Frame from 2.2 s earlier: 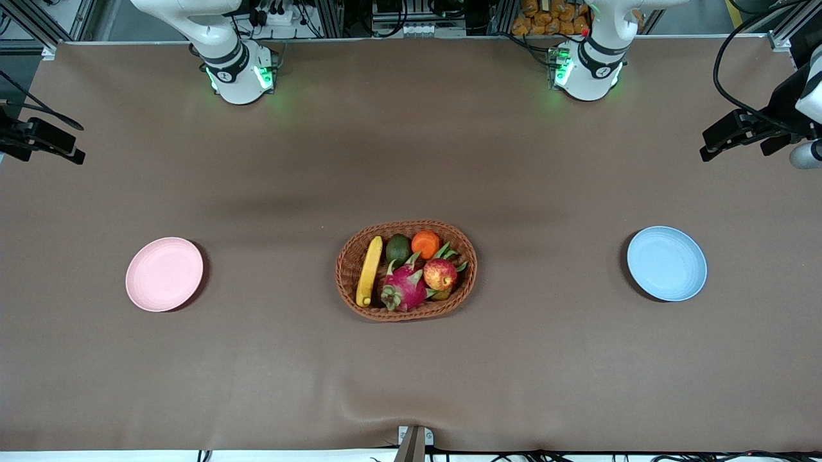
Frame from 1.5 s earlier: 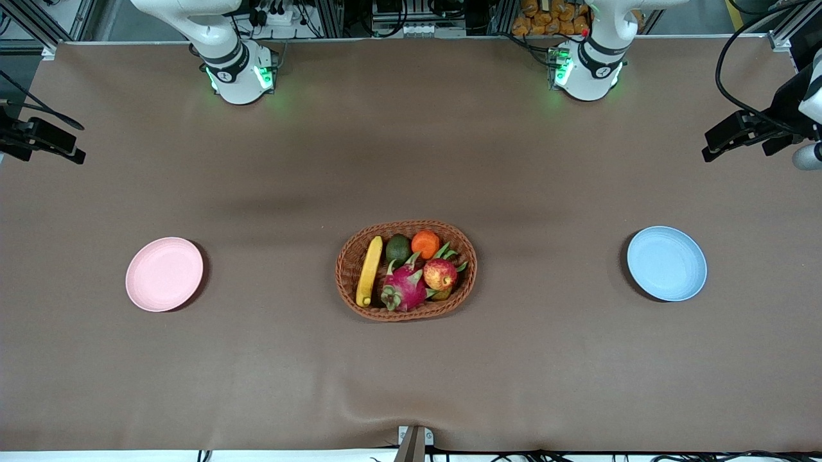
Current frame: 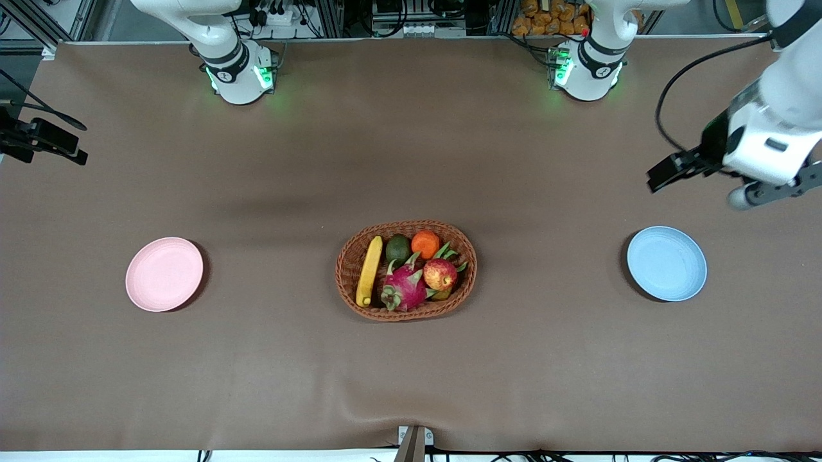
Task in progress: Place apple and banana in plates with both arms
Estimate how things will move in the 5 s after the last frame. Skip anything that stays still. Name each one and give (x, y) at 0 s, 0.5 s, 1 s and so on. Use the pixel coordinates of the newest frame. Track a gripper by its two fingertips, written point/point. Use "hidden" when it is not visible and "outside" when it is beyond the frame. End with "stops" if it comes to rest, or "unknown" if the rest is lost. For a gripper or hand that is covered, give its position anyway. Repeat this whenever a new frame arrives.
robot's left gripper: (651, 189)/(699, 173) (608, 219)/(648, 197) (548, 238)/(580, 209) (483, 267)/(507, 236) (451, 278)/(473, 248) (437, 284)/(460, 256) (434, 287)/(456, 259) (429, 288)/(451, 262) (428, 290)/(451, 265) stops

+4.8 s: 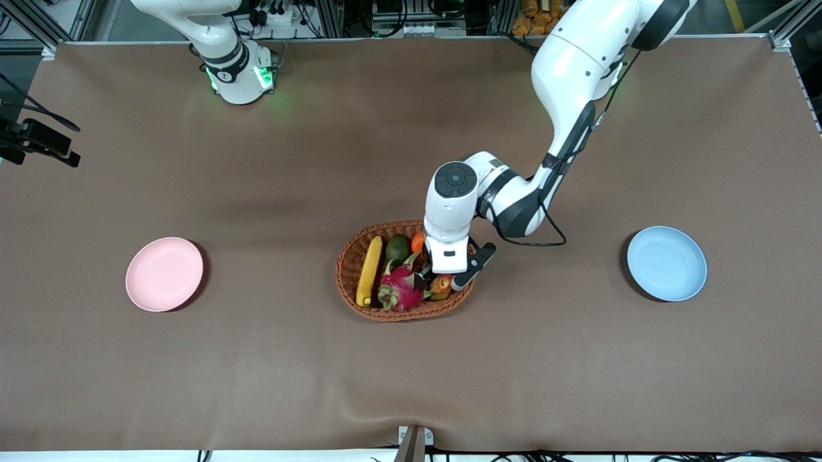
red apple: (439, 277) (465, 282) (613, 275) (711, 261) (669, 263) (656, 251) (668, 258) (678, 259) (681, 247) stops
robot's left gripper: (426, 287)/(446, 266) (449, 292)/(470, 270) (606, 289)/(634, 267) (699, 271)/(728, 254) (654, 269)/(678, 257) (646, 257)/(670, 246) (664, 265)/(689, 254) (664, 271)/(691, 258) (680, 273)/(712, 258) (697, 255)/(735, 237) (729, 226)/(770, 208)
robot's right gripper: (25, 160)/(76, 162) (26, 160)/(77, 162) (33, 161)/(85, 163) (37, 163)/(88, 164) (38, 163)/(89, 164) (41, 161)/(92, 162) (34, 159)/(84, 161) (35, 160)/(86, 162) (107, 172)/(157, 165) (185, 204)/(230, 192) (269, 256)/(310, 238)

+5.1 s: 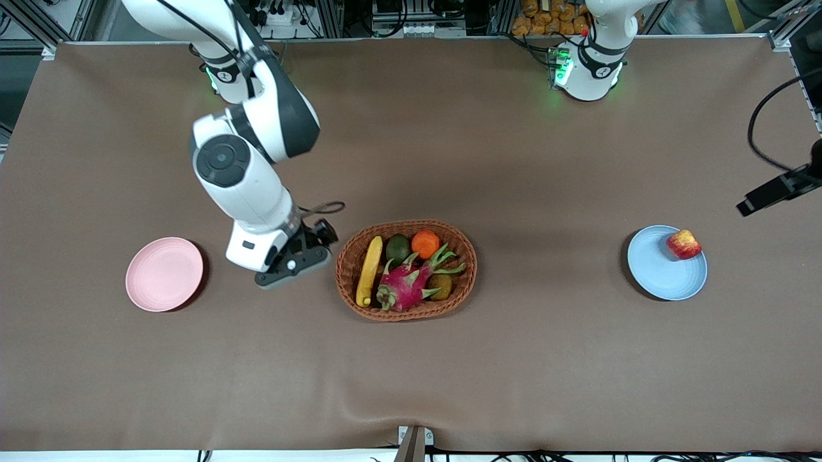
robot's left gripper: (743, 211)/(787, 194) (761, 189)/(811, 174) (762, 163)/(816, 151) (756, 162)/(808, 150) (753, 163)/(806, 151) (753, 162)/(805, 150) (743, 162)/(795, 151) (736, 162)/(788, 152) (735, 162)/(788, 152) (732, 173)/(784, 163) (726, 179)/(778, 169)
robot's right gripper: (285, 268)/(325, 251) (328, 296)/(368, 288) (341, 308)/(379, 302) (341, 304)/(378, 301) (341, 303)/(375, 302) (344, 302)/(372, 302) (349, 301)/(371, 303) (357, 298)/(377, 298) (363, 296)/(384, 295) stops

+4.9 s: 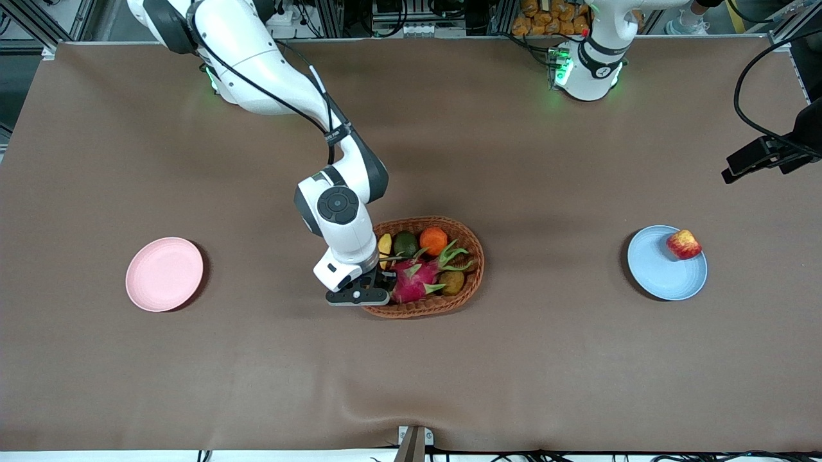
yellow banana: (380, 267) (379, 266) (379, 266) (368, 259) (309, 251) (216, 251) (157, 243) (160, 246) (167, 252) stops
robot's left gripper: (727, 179)/(779, 169) (726, 177)/(778, 167) (706, 172)/(758, 165) (688, 171)/(741, 166) (696, 168)/(750, 162) (700, 165)/(754, 159) (696, 167)/(750, 162) (691, 167)/(746, 163) (690, 168)/(745, 163) (692, 168)/(746, 164) (699, 169)/(753, 163)
robot's right gripper: (363, 296)/(381, 295) (365, 296)/(378, 295) (365, 297)/(378, 297) (356, 291)/(371, 291) (292, 286)/(308, 286) (197, 283)/(212, 283) (138, 275)/(153, 273) (153, 277)/(166, 275) (142, 283)/(167, 278) (104, 280)/(143, 270) (71, 231)/(119, 223)

